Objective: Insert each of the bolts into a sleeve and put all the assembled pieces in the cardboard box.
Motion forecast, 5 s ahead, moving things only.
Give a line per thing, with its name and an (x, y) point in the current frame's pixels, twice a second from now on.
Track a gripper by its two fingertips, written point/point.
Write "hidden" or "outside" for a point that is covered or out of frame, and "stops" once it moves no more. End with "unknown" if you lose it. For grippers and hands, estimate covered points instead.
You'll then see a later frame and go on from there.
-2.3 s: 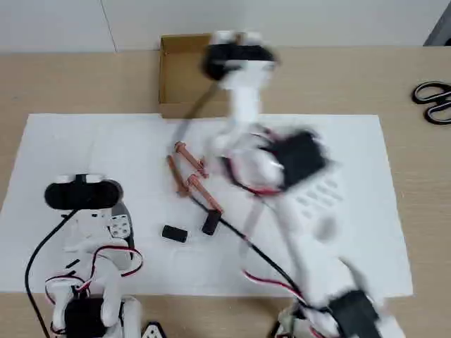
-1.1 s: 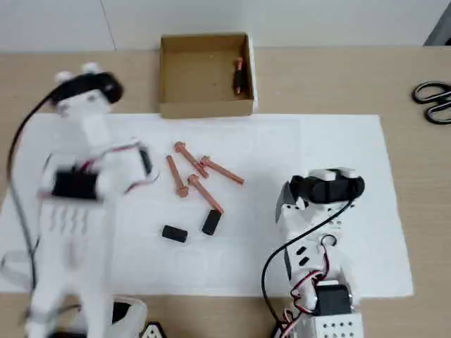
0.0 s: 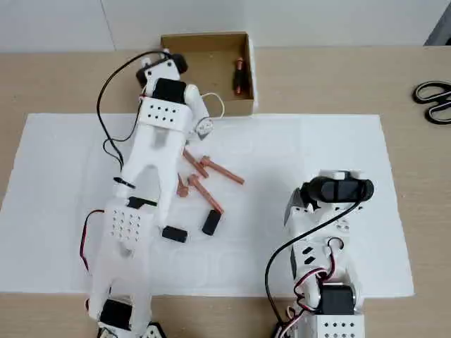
copper bolt: (192, 159) (192, 159) (193, 160) (195, 161) (208, 139) (241, 120) (221, 157) (213, 119) (212, 111) (233, 121) (236, 132)
black sleeve: hidden hidden hidden hidden hidden hidden hidden (280, 160) (251, 161) stops
left gripper: (169, 154)/(190, 140) (167, 158)/(186, 145) (174, 158)/(189, 148) (182, 158)/(193, 150) (198, 134)/(209, 129) (235, 110)/(247, 110) (216, 142)/(229, 142) (205, 108)/(225, 108) (202, 102)/(226, 103) (223, 113)/(247, 116) (227, 124)/(249, 127)
right gripper: (297, 188)/(311, 186) (297, 188)/(311, 186) (297, 188)/(311, 186) (297, 187)/(311, 185) (297, 187)/(311, 185) (285, 189)/(300, 186) (273, 180)/(288, 176) (269, 155)/(288, 152) (240, 159)/(258, 149) stops

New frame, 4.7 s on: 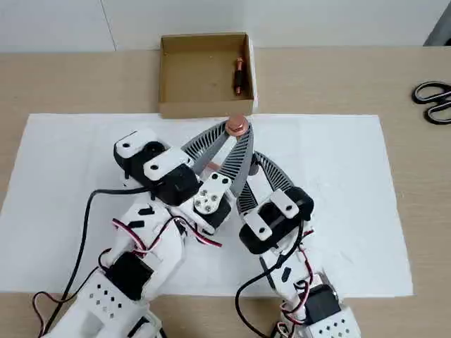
copper bolt: (237, 130) (236, 133) (233, 134) (233, 134) (233, 134) (234, 137) (238, 147) (242, 157) (253, 159) (264, 162) (276, 164)
black sleeve: (250, 164) (250, 164) (251, 165) (251, 165) (251, 164) (251, 164) (250, 165) (249, 165) (258, 168) (267, 171) (276, 173)
left gripper: (228, 121)/(250, 124) (227, 127)/(249, 129) (224, 127)/(246, 130) (224, 127)/(246, 129) (224, 127)/(246, 129) (225, 128)/(249, 132) (231, 137)/(263, 150) (237, 146)/(277, 167) (197, 142)/(226, 157) (157, 138)/(175, 146) (117, 134)/(123, 136)
right gripper: (238, 162)/(256, 151) (238, 162)/(256, 152) (238, 162)/(256, 152) (238, 162)/(256, 152) (238, 162)/(256, 152) (238, 162)/(256, 152) (237, 162)/(256, 152) (236, 163)/(255, 152) (245, 164)/(265, 156) (255, 165)/(274, 160) (264, 165)/(284, 164)

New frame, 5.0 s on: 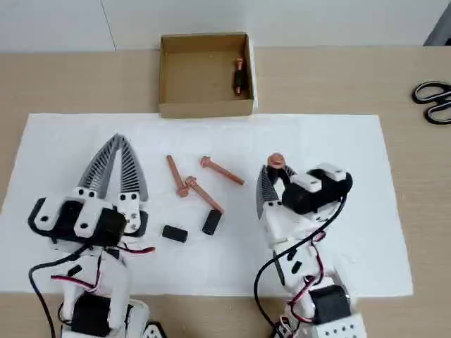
copper bolt: (276, 164) (280, 143) hidden hidden hidden hidden (217, 75) hidden (217, 75) stops
black sleeve: (276, 173) hidden hidden hidden hidden hidden hidden hidden (221, 83) stops
left gripper: (117, 134)/(123, 136) (112, 137)/(117, 137) (112, 137)/(117, 137) (112, 137)/(117, 137) (112, 137)/(117, 137) (112, 137)/(117, 137) (106, 144)/(111, 144) (104, 146)/(108, 146) (103, 146)/(107, 146) (70, 171)/(77, 170) outside
right gripper: (264, 165)/(284, 164) (269, 148)/(288, 144) (240, 71)/(256, 66) (221, 54)/(237, 49) (210, 69)/(226, 65) (206, 75)/(229, 69) (220, 82)/(244, 77) (214, 101)/(231, 93) (195, 134)/(204, 123) (189, 192)/(198, 178) (175, 246)/(186, 230)

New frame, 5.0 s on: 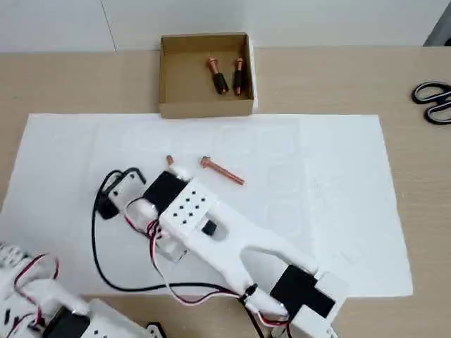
black sleeve: hidden hidden hidden hidden (177, 227) (180, 216) hidden hidden hidden hidden hidden
left gripper: outside outside outside outside outside outside (106, 182)/(116, 180) (152, 162)/(168, 159) (180, 161)/(198, 154) (198, 168)/(217, 157) (205, 178)/(225, 166)
right gripper: (175, 246)/(186, 230) (172, 249)/(181, 228) (171, 246)/(178, 225) (172, 242)/(177, 227) (174, 233)/(179, 220) (201, 206)/(208, 195) (254, 185)/(265, 179) (296, 196)/(310, 193) (308, 201)/(322, 199) (310, 205)/(325, 202) (310, 208)/(324, 205)

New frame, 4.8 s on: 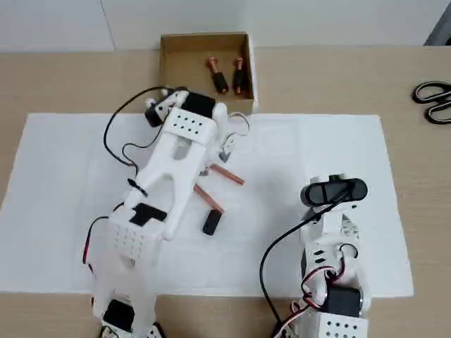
copper bolt: (222, 170) (221, 175) (219, 146) (239, 113) (234, 108) (228, 103) (223, 105) (226, 113) (238, 129) (245, 143) (245, 146)
black sleeve: hidden hidden hidden hidden (275, 169) (273, 162) (265, 161) (256, 163) (247, 167) (246, 169) (245, 170)
left gripper: (204, 175)/(225, 163) (206, 182)/(223, 170) (210, 146)/(220, 139) (231, 106)/(243, 103) (227, 100)/(241, 99) (220, 98)/(239, 97) (213, 102)/(234, 100) (215, 111)/(237, 110) (229, 124)/(249, 126) (236, 137)/(255, 142) (237, 141)/(255, 146)
right gripper: (310, 208)/(324, 205) (310, 208)/(324, 205) (309, 208)/(323, 205) (272, 188)/(288, 183) (265, 166)/(283, 161) (262, 157)/(280, 152) (254, 157)/(272, 150) (244, 160)/(262, 151) (235, 165)/(253, 156) (234, 167)/(252, 157) (233, 168)/(252, 159)

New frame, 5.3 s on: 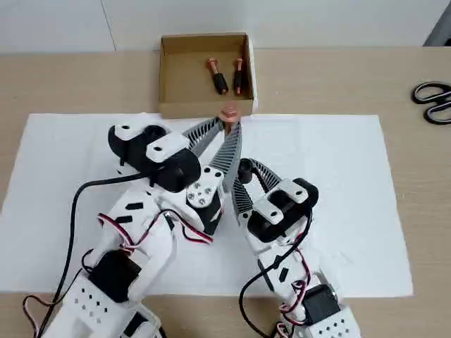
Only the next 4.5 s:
copper bolt: (229, 122) (233, 124) (235, 129) (241, 134) (242, 135) (244, 144) (245, 153) (245, 156) (244, 159) (242, 165)
left gripper: (221, 118)/(239, 120) (224, 120)/(243, 121) (226, 125)/(245, 127) (233, 131)/(252, 134) (234, 130)/(253, 134) (235, 137)/(258, 144) (237, 144)/(262, 153) (238, 146)/(267, 158) (237, 148)/(264, 161) (237, 148)/(257, 163)

